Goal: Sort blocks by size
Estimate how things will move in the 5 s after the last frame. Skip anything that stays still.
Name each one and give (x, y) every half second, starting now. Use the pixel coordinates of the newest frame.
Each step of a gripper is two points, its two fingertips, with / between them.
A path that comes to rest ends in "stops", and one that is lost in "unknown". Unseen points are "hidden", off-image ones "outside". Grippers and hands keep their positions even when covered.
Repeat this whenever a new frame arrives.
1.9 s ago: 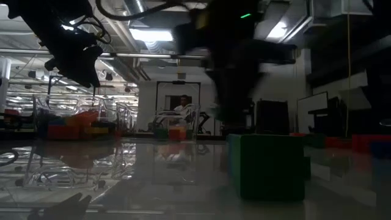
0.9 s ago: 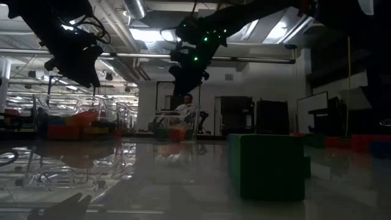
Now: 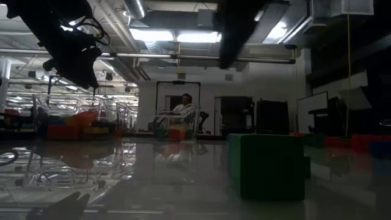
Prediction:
blue cube block: (248, 156) (248, 156) (248, 156) (236, 157) (225, 157) (220, 157) stops
long green block: (280, 159) (280, 159) (280, 159) hidden hidden hidden hidden (156, 117) (111, 77) (103, 72) (107, 75)
robot's left gripper: (88, 88)/(96, 88) (88, 88)/(96, 88) (88, 88)/(96, 87) (88, 88)/(96, 87) (88, 88)/(96, 87) (88, 88)/(96, 87) (101, 81)/(107, 79) (108, 48)/(100, 35) (109, 53)/(98, 40) (109, 71)/(100, 59) (109, 74)/(100, 61)
robot's right gripper: (227, 48)/(224, 63) (313, 100)/(297, 109) (302, 150)/(290, 147) (280, 161)/(276, 153) (253, 154)/(256, 150) (239, 152)/(245, 150) (231, 146)/(233, 145) (162, 119)/(165, 119) (106, 69)/(110, 74) (105, 67)/(109, 72) (114, 78)/(118, 81)

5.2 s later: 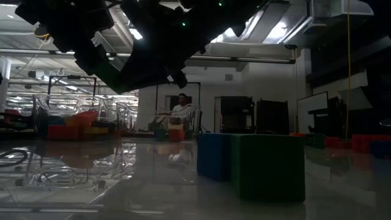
long green block: (109, 76) (105, 68) (101, 65) (97, 67) (91, 79) (95, 120) (101, 125) stops
robot's left gripper: (109, 73)/(100, 61) (108, 72)/(101, 62) (106, 68)/(104, 65) (115, 68)/(114, 66) (91, 69)/(93, 69) (103, 71)/(110, 68) outside (192, 10)/outside (249, 78)/(230, 68) (241, 120)/(215, 121) (239, 137)/(212, 144)
robot's right gripper: (116, 79)/(121, 82) (108, 65)/(113, 69) (106, 64)/(113, 71) (141, 45)/(152, 56) (222, 44)/(220, 54) (266, 28)/(251, 44) (315, 66)/(294, 76) (320, 65)/(298, 77) (311, 58)/(291, 73) stops

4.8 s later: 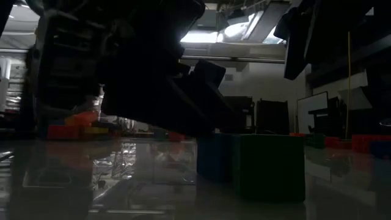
blue cube block: (220, 157) (221, 145) (223, 145) (226, 144) (227, 150) (228, 155) (231, 152) (237, 144) (196, 82) (154, 97) (150, 100)
robot's left gripper: (237, 129)/(210, 133) (240, 141)/(214, 149) (239, 145)/(216, 152) (240, 132)/(223, 142) (242, 127)/(223, 137) (235, 139)/(214, 147) (238, 135)/(223, 139) (240, 131)/(230, 133) (196, 78)/(194, 79) (151, 92)/(155, 95) (143, 100)/(149, 102)
robot's right gripper: (310, 56)/(289, 72) (306, 52)/(286, 70) (306, 52)/(286, 70) (310, 51)/(288, 69) (308, 51)/(287, 69) (308, 51)/(287, 69) (307, 50)/(287, 68) (304, 47)/(284, 66) outside/(262, 35) outside/(256, 25) (266, 26)/(240, 79)

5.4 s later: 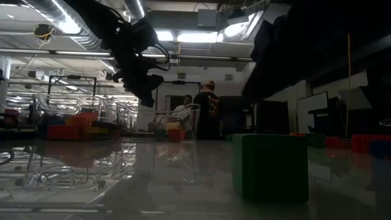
green cube block: (271, 168) (271, 168) (267, 167) (222, 149) (165, 101) (167, 94) (181, 125) stops
blue cube block: (147, 103) (147, 103) (137, 133) stops
robot's left gripper: (144, 99)/(150, 101) (144, 100)/(150, 101) (145, 101)/(155, 102) (157, 100)/(166, 100) (124, 80)/(131, 78) (105, 73)/(110, 69) (109, 73)/(113, 68) (128, 82)/(132, 76) stops
robot's right gripper: (280, 37)/(247, 88) (284, 40)/(249, 90) (267, 146)/(244, 152) (211, 141)/(212, 139) (150, 93)/(157, 90) (163, 71)/(170, 71) (184, 74)/(190, 77) (282, 45)/(276, 53) outside outside outside

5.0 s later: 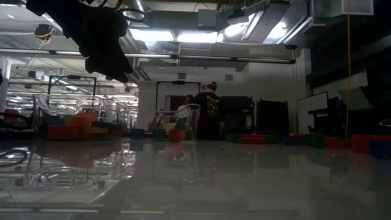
green cube block: (180, 126) (180, 126) (180, 126) (180, 126) (180, 126) (180, 126) (180, 126) (186, 124) (186, 123) (186, 127) (168, 133)
blue cube block: (137, 133) (137, 133) (137, 133) (137, 133) (137, 133) (137, 133) (137, 133) (157, 134) (162, 134) (161, 134) (147, 134)
small dark green block: hidden hidden hidden (364, 86) (273, 86) (175, 91) (171, 125) (176, 133) stops
clear bin with small blocks: (158, 122) (158, 122) (158, 122) (158, 122) (158, 122) (158, 122) (158, 122) (186, 123) (193, 123) (190, 123) (174, 123)
robot's left gripper: (127, 81)/(131, 73) (127, 81)/(131, 73) (129, 80)/(132, 72) (138, 71)/(141, 61) (132, 66)/(134, 52) (126, 60)/(124, 43) (127, 60)/(125, 45) stops
robot's right gripper: outside outside outside outside (191, 86)/(192, 82) (169, 85)/(172, 85) (175, 96)/(182, 94) (232, 101)/(232, 100) (223, 97)/(224, 97) (258, 97)/(258, 95) (211, 113)/(214, 112)

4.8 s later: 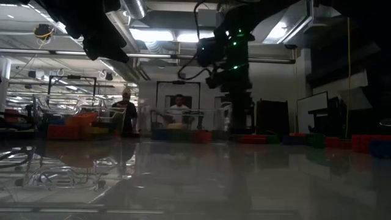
green cube block: (186, 133) (142, 133) stops
blue cube block: (159, 134) (128, 133) stops
small dark green block: (174, 134) (185, 134) stops
long red block: (252, 141) (252, 141) (252, 141) (251, 141) (250, 141) (248, 140) (245, 139) (242, 138) (196, 104) (159, 78) (154, 74)
clear bin with small blocks: (185, 123) (156, 122) stops
robot's left gripper: (128, 60)/(126, 47) (128, 60)/(126, 47) (128, 60)/(126, 46) (128, 60)/(125, 47) (128, 60)/(126, 47) (128, 60)/(126, 47) (128, 60)/(126, 47) (128, 57)/(125, 43) (129, 49)/(126, 36) (139, 65)/(138, 57) (142, 63)/(141, 54)
robot's right gripper: (238, 116)/(240, 114) (206, 106)/(209, 105) (254, 123)/(253, 121) (253, 138)/(253, 136) (254, 141)/(255, 140) (253, 140)/(252, 136) (253, 142)/(253, 136) (249, 141)/(249, 141) (189, 105)/(190, 106) (151, 70)/(151, 73) (152, 76)/(153, 78)

